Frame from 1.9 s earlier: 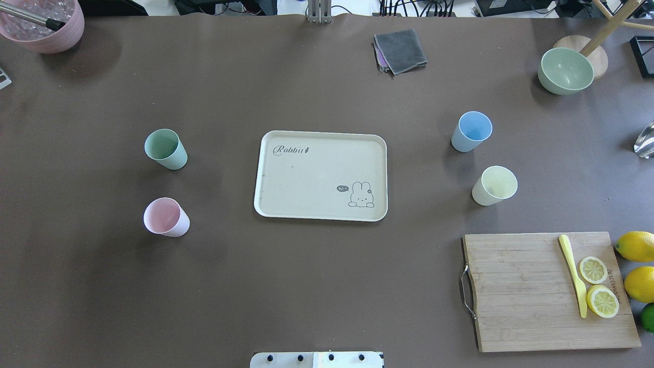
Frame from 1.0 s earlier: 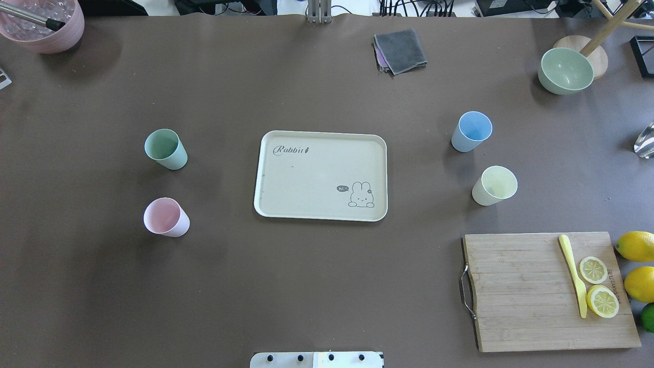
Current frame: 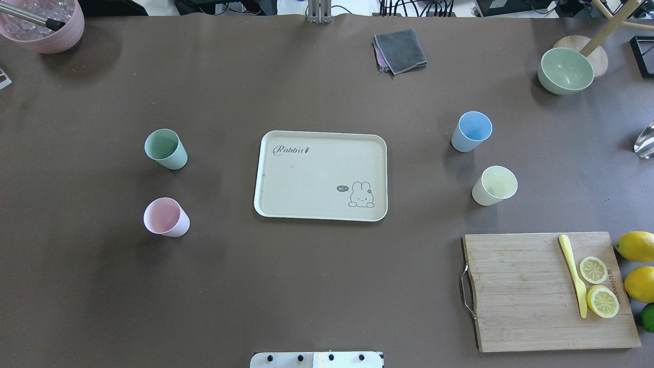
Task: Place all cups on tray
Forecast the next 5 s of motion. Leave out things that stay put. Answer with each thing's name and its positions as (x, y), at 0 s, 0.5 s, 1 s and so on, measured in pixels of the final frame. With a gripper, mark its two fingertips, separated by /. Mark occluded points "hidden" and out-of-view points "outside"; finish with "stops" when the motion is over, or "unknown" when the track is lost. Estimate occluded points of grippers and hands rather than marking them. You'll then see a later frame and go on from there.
pale yellow cup: (495, 186) (495, 186) (495, 186) (495, 186) (495, 186) (495, 186) (495, 186) (495, 186) (494, 180) (484, 173) (434, 161)
robot's left gripper: outside outside outside (4, 105)/(38, 101) (76, 152)/(113, 148) (119, 186)/(156, 181) (120, 184)/(156, 179) (121, 183)/(157, 178) (119, 181)/(155, 178) (118, 182)/(153, 179) (114, 190)/(150, 187)
robot's right gripper: outside outside outside (634, 116)/outside (571, 138)/(608, 142) (531, 152)/(567, 154) (500, 172)/(536, 170) (503, 183)/(531, 181) (515, 177)/(517, 177) (506, 163)/(508, 163) (454, 152)/(456, 152)

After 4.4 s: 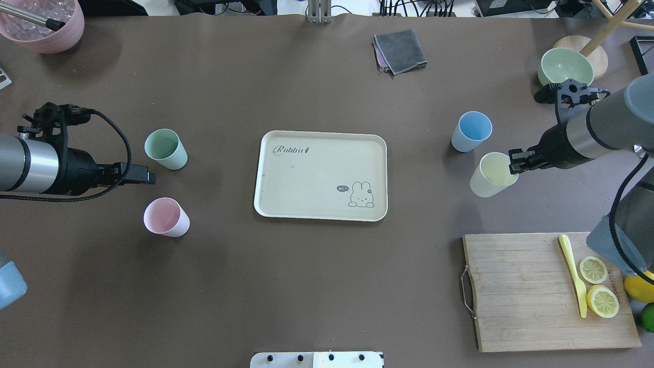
pale yellow cup: (494, 175) (444, 164) (403, 158) (387, 160) (379, 165) (370, 170) (366, 189) (367, 197) stops
pink cup: (167, 218) (167, 218) (167, 218) (167, 218) (169, 213) (174, 196) (214, 163) (254, 164) (288, 182) stops
robot's left gripper: (118, 181)/(154, 179) (114, 188)/(149, 185) (120, 200)/(154, 198) (136, 218)/(168, 218) (159, 221)/(161, 221) (166, 186)/(167, 186) (204, 159)/(205, 159) (248, 159)/(249, 159) (280, 186)/(281, 186) (278, 190)/(279, 190) (267, 180)/(276, 179)
robot's right gripper: (510, 169)/(511, 169) (465, 152)/(467, 152) (420, 154)/(421, 155) (405, 157)/(406, 157) (397, 161)/(399, 162) (383, 168)/(385, 168) (377, 187)/(379, 187) (366, 179)/(392, 180) (385, 128)/(427, 136) (445, 95)/(486, 100) (492, 98)/(533, 99)

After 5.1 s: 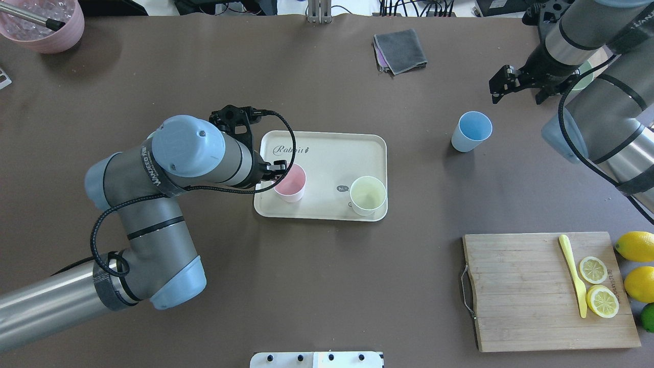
blue cup: (471, 132) (471, 132) (471, 132) (469, 127) (462, 107) (455, 89) (449, 80) (433, 76) (413, 74) (373, 123) (359, 146)
green cup: hidden hidden (166, 149) (166, 149) (166, 149) (166, 149) (167, 148) (177, 139) (191, 124) (244, 118) (276, 127)
robot's left gripper: (260, 176)/(274, 175) (216, 146)/(258, 145) (184, 117)/(226, 117) (142, 95)/(183, 99) (131, 107)/(167, 112) (124, 116)/(159, 121) (140, 136)/(174, 138) (167, 148)/(179, 149) (180, 125)/(181, 125) (236, 120)/(237, 120) (262, 127)/(263, 127)
robot's right gripper: (495, 101)/(535, 101) (484, 118)/(521, 119) (470, 135)/(505, 135) (474, 136)/(482, 136) (475, 111)/(476, 111) (470, 92)/(471, 92) (462, 83)/(464, 83) (451, 74)/(452, 74) (428, 79)/(429, 79) (385, 129)/(386, 129) (372, 149)/(373, 149)

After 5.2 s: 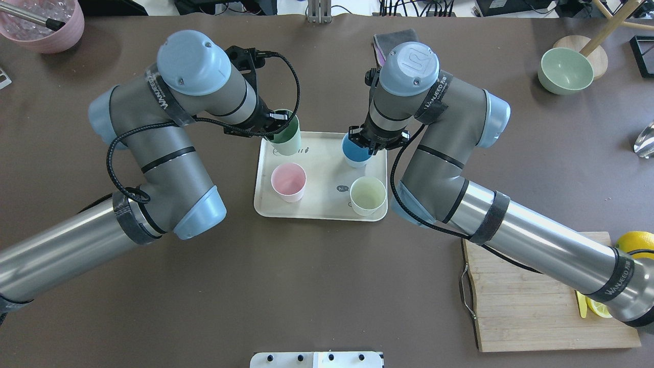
green cup: (284, 133) (291, 146) stops
robot's left gripper: (269, 135)/(270, 135) (279, 153)/(280, 152) (276, 153)/(277, 153) (264, 142)/(282, 140) (210, 101)/(249, 98) (107, 62)/(147, 62) (28, 75)/(66, 73) outside outside outside outside
robot's right gripper: (371, 150)/(373, 150) (363, 140)/(373, 141) (348, 120)/(384, 127) (355, 100)/(394, 109) (389, 72)/(429, 78) (479, 68)/(519, 70) (586, 80)/(628, 79) outside outside outside outside

